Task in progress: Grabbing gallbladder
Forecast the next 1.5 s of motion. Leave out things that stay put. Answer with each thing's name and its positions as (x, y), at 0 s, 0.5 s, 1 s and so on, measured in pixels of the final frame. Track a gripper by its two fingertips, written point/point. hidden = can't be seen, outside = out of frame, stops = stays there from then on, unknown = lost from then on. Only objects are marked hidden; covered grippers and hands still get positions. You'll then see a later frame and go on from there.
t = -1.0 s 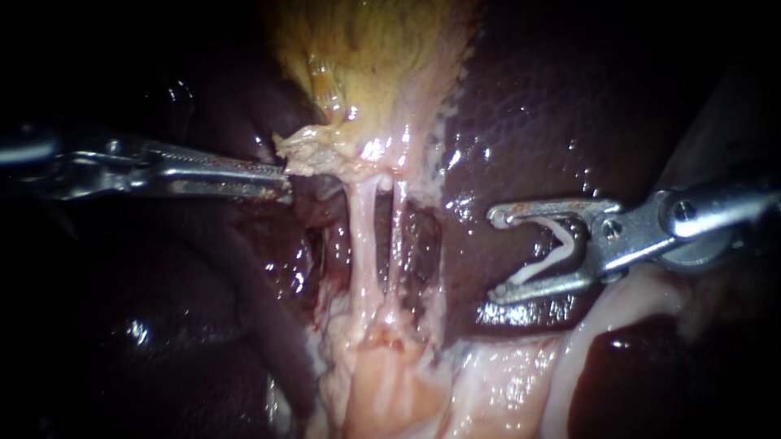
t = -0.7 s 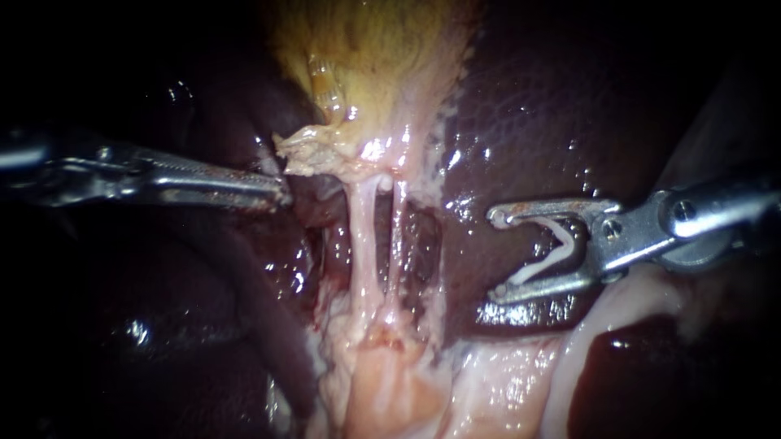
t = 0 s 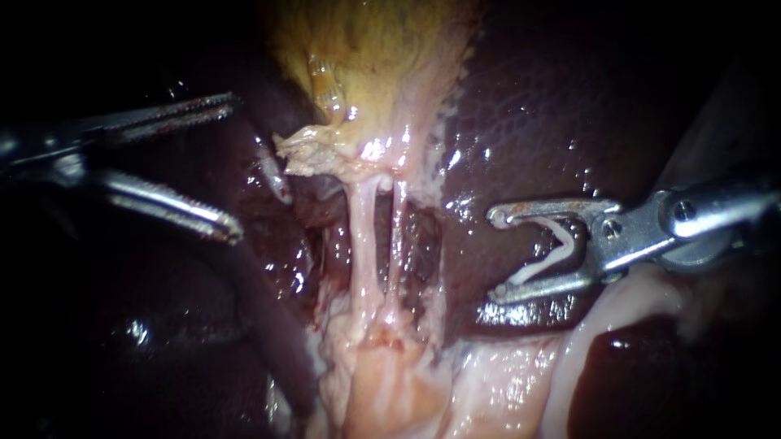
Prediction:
left gripper: (236, 100)/(238, 235) (293, 93)/(297, 211) (344, 138)/(348, 156) (327, 143)/(329, 160)

